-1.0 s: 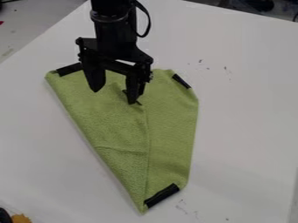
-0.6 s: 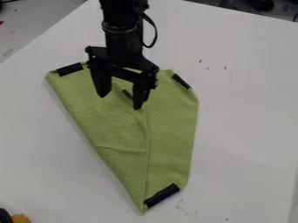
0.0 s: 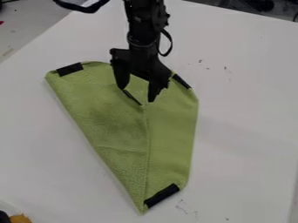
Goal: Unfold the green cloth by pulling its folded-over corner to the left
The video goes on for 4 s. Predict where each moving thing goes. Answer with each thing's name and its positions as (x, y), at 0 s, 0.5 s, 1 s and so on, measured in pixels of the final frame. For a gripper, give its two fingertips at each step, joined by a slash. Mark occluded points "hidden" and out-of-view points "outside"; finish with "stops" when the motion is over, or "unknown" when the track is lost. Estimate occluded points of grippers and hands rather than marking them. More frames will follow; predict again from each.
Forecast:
green cloth: (133, 120) (133, 120) (133, 120) (133, 118) (130, 118) (122, 126) (115, 133) (110, 137) (109, 137)
black robot gripper: (122, 89)/(151, 102) (117, 89)/(146, 100) (119, 95)/(145, 103) (123, 92)/(135, 97) (111, 88)/(115, 90) (74, 117)/(78, 118) (45, 150)/(49, 152) (24, 149)/(30, 154) (0, 131)/(14, 145)

